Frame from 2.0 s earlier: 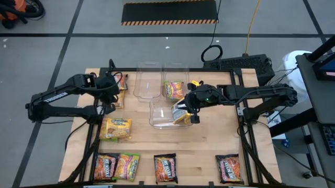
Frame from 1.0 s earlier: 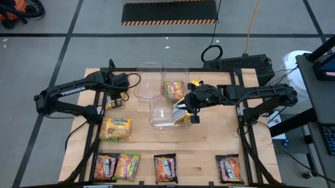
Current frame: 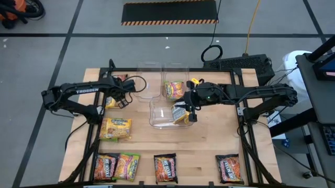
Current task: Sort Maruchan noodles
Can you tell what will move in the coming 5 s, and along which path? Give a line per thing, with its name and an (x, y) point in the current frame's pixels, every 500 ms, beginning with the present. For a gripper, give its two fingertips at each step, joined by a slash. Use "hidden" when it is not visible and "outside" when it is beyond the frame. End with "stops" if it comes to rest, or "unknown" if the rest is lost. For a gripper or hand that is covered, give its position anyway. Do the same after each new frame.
robot's left gripper: (117, 93)/(118, 95) (118, 90)/(120, 92) (120, 90)/(122, 93) (124, 89)/(126, 91) (123, 89)/(125, 91) (123, 88)/(125, 91) (125, 86)/(127, 88) (125, 86)/(126, 88) (124, 85)/(126, 87) stops
robot's right gripper: (174, 105)/(174, 102) (172, 100)/(172, 96) (172, 97)/(172, 93) (172, 96)/(172, 93) (172, 96)/(172, 93) (172, 95)/(172, 91) (172, 95)/(172, 91) (172, 95)/(172, 91) (172, 94)/(172, 91) (172, 92)/(173, 89) (171, 91)/(172, 87)

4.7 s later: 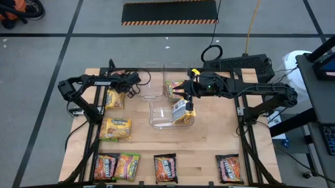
robot's left gripper: (122, 84)/(124, 86) (122, 85)/(124, 87) (121, 84)/(124, 86) (121, 84)/(121, 85) (120, 87)/(120, 87) (121, 81)/(121, 81) (119, 79)/(119, 79) (121, 82)/(121, 82) (123, 83)/(123, 83) (119, 83)/(119, 83) (119, 80)/(119, 80)
robot's right gripper: (172, 92)/(173, 89) (171, 91)/(172, 87) (171, 91)/(172, 87) (171, 91)/(172, 87) (171, 91)/(172, 87) (171, 91)/(172, 87) (171, 89)/(171, 86) (164, 92)/(165, 89) (159, 93)/(159, 91) (155, 86)/(155, 85) (155, 86)/(156, 84)

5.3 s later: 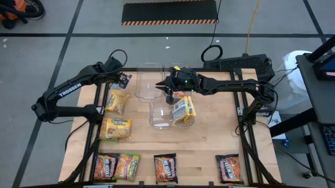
black and orange noodle packet: (120, 81) (122, 67) (130, 63) (138, 67) (142, 73) (142, 80) (144, 87) (146, 92) (147, 94) stops
robot's left gripper: (118, 76)/(118, 76) (117, 62)/(117, 62) (126, 57)/(126, 57) (138, 61)/(138, 61) (141, 65)/(141, 65) (140, 73)/(140, 73) (144, 80)/(144, 80) (147, 88)/(147, 88) (149, 93)/(149, 93) stops
robot's right gripper: (155, 86)/(156, 84) (157, 82)/(158, 80) (167, 71)/(167, 69) (171, 71)/(171, 69) stops

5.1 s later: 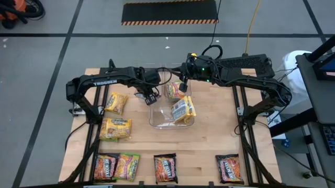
robot's left gripper: (149, 92)/(150, 93) (150, 93)/(150, 93) (150, 93)/(150, 93) (142, 82)/(142, 83) (125, 78)/(125, 79) (115, 82)/(116, 82) (106, 87)/(106, 87) (97, 89)/(97, 90) stops
robot's right gripper: (171, 71)/(171, 69) (171, 71)/(171, 69) (172, 70)/(172, 68) (188, 70)/(189, 68) (198, 91)/(198, 89) (194, 117)/(194, 115) (173, 141)/(173, 139) (170, 149)/(171, 146) (173, 156)/(173, 153) stops

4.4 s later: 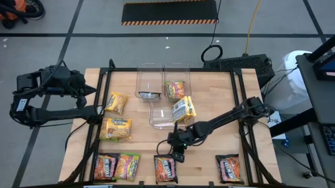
black and orange noodle packet: (165, 168) (165, 168) (165, 168) (165, 168) (165, 168) (163, 161) (158, 147) (151, 135) (146, 118) (147, 97) (150, 78)
robot's right gripper: (172, 153)/(172, 150) (173, 155)/(173, 151) (171, 155)/(172, 152) (172, 159)/(172, 156) (171, 157)/(171, 157) (167, 152)/(167, 152) (163, 140)/(163, 140) (153, 130)/(153, 130) (147, 110)/(147, 110) (147, 88)/(147, 88) (152, 67)/(152, 67)

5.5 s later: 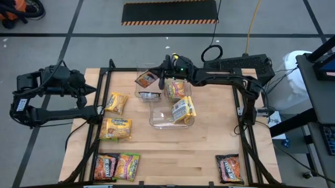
black and orange noodle packet: (147, 79) (144, 85) (144, 92) (147, 93) (149, 93) stops
robot's left gripper: (96, 90)/(97, 90) (96, 90)/(97, 90) (96, 90)/(97, 90) (96, 90)/(97, 90) (96, 90)/(97, 90) (96, 90)/(97, 90) (96, 90)/(97, 90) (96, 90)/(97, 90) (96, 90)/(97, 91) (98, 98)/(98, 99) (98, 98)/(98, 99)
robot's right gripper: (149, 69)/(149, 69) (145, 76)/(145, 76) (146, 88)/(146, 88) (150, 93)/(150, 93) (152, 91)/(152, 91) (153, 92)/(153, 92) (152, 94)/(153, 93) (152, 94)/(152, 92) (159, 92)/(159, 89) (170, 113)/(170, 110) (202, 129)/(202, 126)

